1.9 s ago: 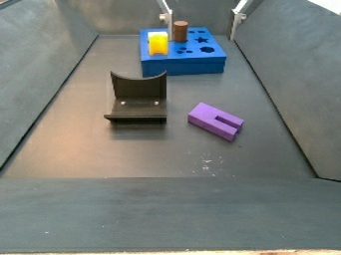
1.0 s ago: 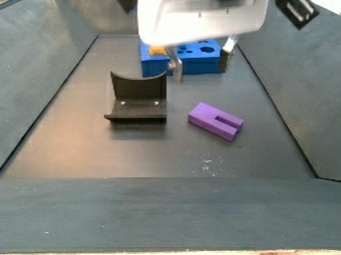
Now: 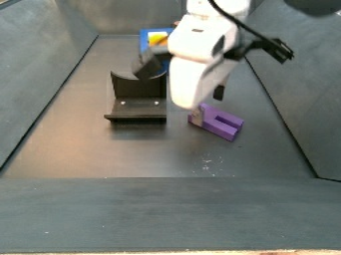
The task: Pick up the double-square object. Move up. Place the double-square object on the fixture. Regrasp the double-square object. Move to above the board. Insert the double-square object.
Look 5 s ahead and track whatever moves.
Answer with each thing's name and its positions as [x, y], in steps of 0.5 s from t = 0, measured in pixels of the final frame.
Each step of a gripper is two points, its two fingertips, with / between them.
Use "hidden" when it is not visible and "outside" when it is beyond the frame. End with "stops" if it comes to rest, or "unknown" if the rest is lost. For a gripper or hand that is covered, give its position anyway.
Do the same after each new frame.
purple double-square block: [215, 121] [215, 121] [215, 121] [215, 121] [214, 121] [213, 117] [216, 101] [218, 85] [223, 61] [223, 36] [196, 12]
gripper: [200, 124]/[217, 103] [198, 132]/[215, 110] [196, 130]/[213, 109] [200, 123]/[208, 114] [199, 123]/[206, 113] [198, 120]/[205, 111] [200, 104]/[208, 95] [202, 87]/[210, 78] [205, 63]/[214, 54] [200, 35]/[212, 28] [173, 10]/[190, 8]

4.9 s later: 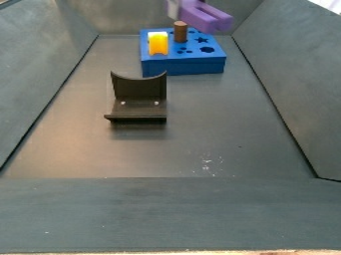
purple double-square block: [201, 14] [174, 3] [144, 2] [142, 12] [139, 22] [137, 35] [137, 63] [138, 91] stops
gripper: [177, 13]/[193, 11] [154, 0]/[174, 2] outside/[154, 2] [124, 23]/[145, 26] [127, 23]/[147, 24] [128, 28]/[148, 28] [130, 57]/[148, 57] [129, 82]/[146, 82] [119, 84]/[156, 83] [114, 62]/[154, 62] [109, 37]/[154, 38]

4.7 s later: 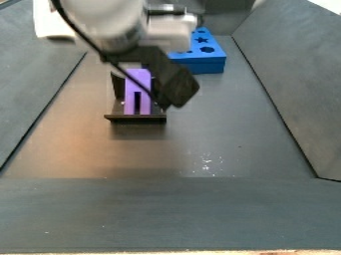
gripper: [111, 50]/[154, 51] [109, 28]/[153, 27] [112, 7]/[156, 5] [111, 10]/[155, 6] [111, 12]/[156, 7] [111, 10]/[158, 6] [111, 7]/[159, 5] [111, 7]/[159, 4] [117, 39]/[162, 35] [121, 67]/[162, 64] [122, 85]/[160, 82]

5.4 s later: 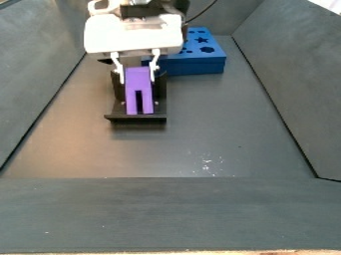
purple double-square block: [139, 90] [127, 73] [111, 44] [91, 6] [83, 1] hidden hidden hidden hidden hidden hidden
gripper: [130, 83]/[147, 82] [116, 63]/[137, 60] [98, 33]/[124, 30] outside outside outside outside outside outside outside outside

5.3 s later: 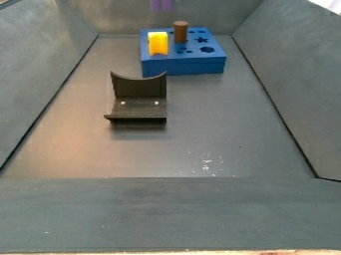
purple double-square block: [161, 0] [153, 12] [156, 15] [156, 22] [157, 23] [157, 23] [157, 25] [158, 30] [159, 27] [159, 27] [161, 31]
gripper: outside [146, 6]/[159, 6] [149, 13]/[162, 13] [149, 18]/[162, 18] [149, 18]/[162, 18] [150, 18]/[163, 18] [150, 25]/[163, 25] [151, 26]/[164, 25] [152, 22]/[165, 21] [152, 21]/[164, 21] [154, 26]/[166, 26]

